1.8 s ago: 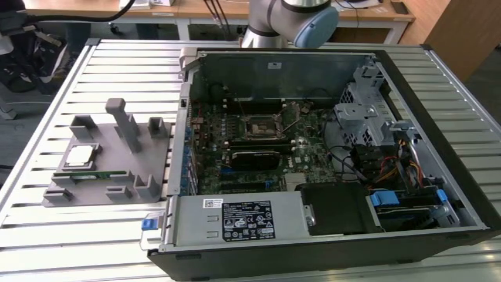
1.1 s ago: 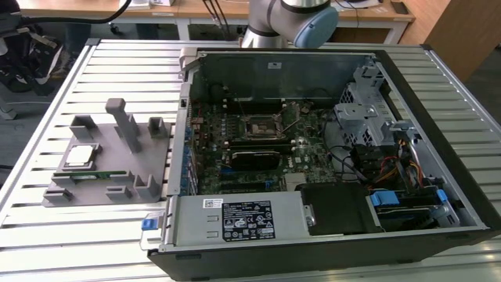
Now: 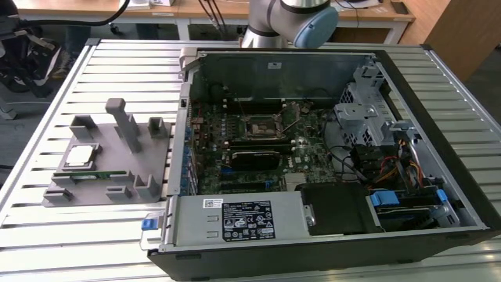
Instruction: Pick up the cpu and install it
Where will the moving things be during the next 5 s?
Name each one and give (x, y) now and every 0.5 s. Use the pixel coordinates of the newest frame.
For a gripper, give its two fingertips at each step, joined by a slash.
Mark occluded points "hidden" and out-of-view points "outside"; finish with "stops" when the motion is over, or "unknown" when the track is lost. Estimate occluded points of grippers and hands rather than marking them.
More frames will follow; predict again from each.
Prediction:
gripper: (49, 97)/(48, 97) (50, 99)/(49, 98) (50, 99)/(50, 99) (51, 100)/(50, 100) (51, 102)/(51, 102) (53, 104)/(52, 104) (54, 107)/(53, 106) (58, 111)/(50, 111) (66, 115)/(44, 115) (72, 116)/(39, 116) (74, 119)/(41, 119)

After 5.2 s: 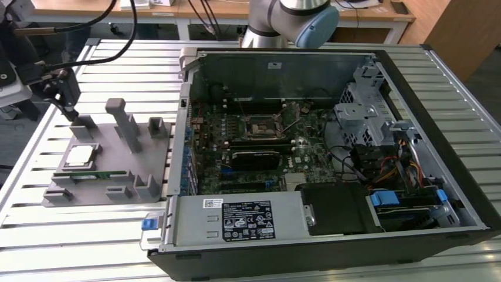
gripper: (75, 120)/(42, 120) (77, 123)/(43, 123) (78, 125)/(45, 126) (79, 128)/(46, 129) (79, 131)/(47, 132) (80, 134)/(48, 135) (81, 136)/(50, 138) (83, 139)/(52, 140) (86, 141)/(55, 143) (87, 144)/(58, 145) (89, 147)/(60, 148)

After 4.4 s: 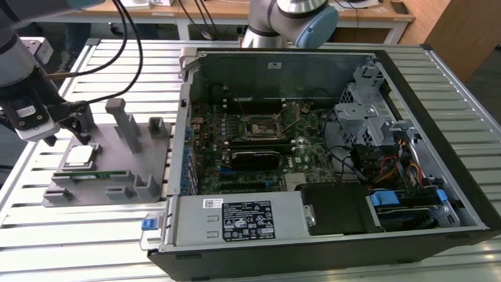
gripper: (87, 144)/(57, 145) (89, 146)/(59, 147) (90, 148)/(61, 149) (92, 150)/(63, 151) (94, 152)/(62, 154) (95, 155)/(64, 157) (96, 157)/(65, 158) (95, 158)/(68, 159) stops

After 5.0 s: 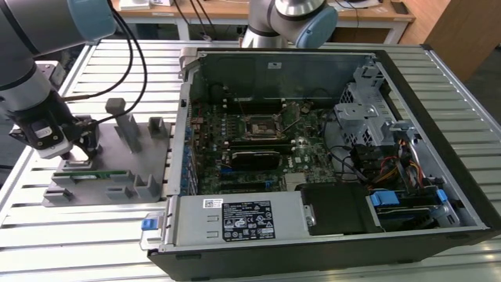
square silver CPU: (78, 153) (75, 149) (72, 146) (69, 143) (66, 140) (64, 137) (62, 135) (60, 133) (59, 131) stops
gripper: (92, 156)/(70, 157) (90, 153)/(67, 154) (87, 150)/(64, 151) (85, 146)/(61, 147) (83, 144)/(59, 144) (82, 142)/(58, 143) (79, 139)/(55, 140) (78, 136)/(53, 137) (77, 135)/(52, 136) stops

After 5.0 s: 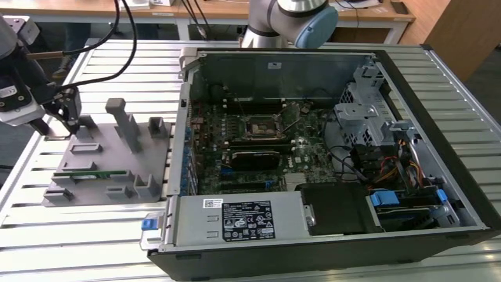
square silver CPU: (57, 128) (55, 126) (54, 123) (52, 121) (51, 119) (50, 117) (48, 115) (46, 113) (45, 110) (43, 108) (41, 105)
gripper: (75, 133)/(50, 134) (74, 130)/(48, 131) (72, 127)/(46, 128) (71, 125)/(45, 125) (70, 123)/(44, 124) (68, 121)/(42, 122) (67, 119)/(40, 119) (66, 117)/(39, 117) (65, 114)/(38, 115) (63, 112)/(36, 112) (62, 110)/(35, 110)

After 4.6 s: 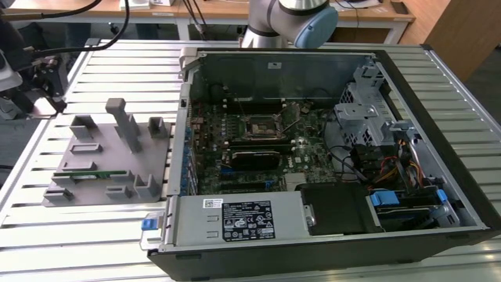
square silver CPU: (42, 107) (40, 104) (38, 101) (36, 98) (34, 95) (31, 91) (28, 87) (25, 84) (22, 79) (21, 76) (22, 74)
gripper: (63, 111)/(36, 112) (62, 109)/(34, 110) (60, 106)/(32, 107) (58, 103)/(30, 103) (56, 100)/(27, 100) (53, 96)/(24, 96) (51, 93)/(22, 93) (49, 89)/(19, 89) (46, 85)/(16, 85) (43, 81)/(13, 80) (46, 79)/(15, 78)

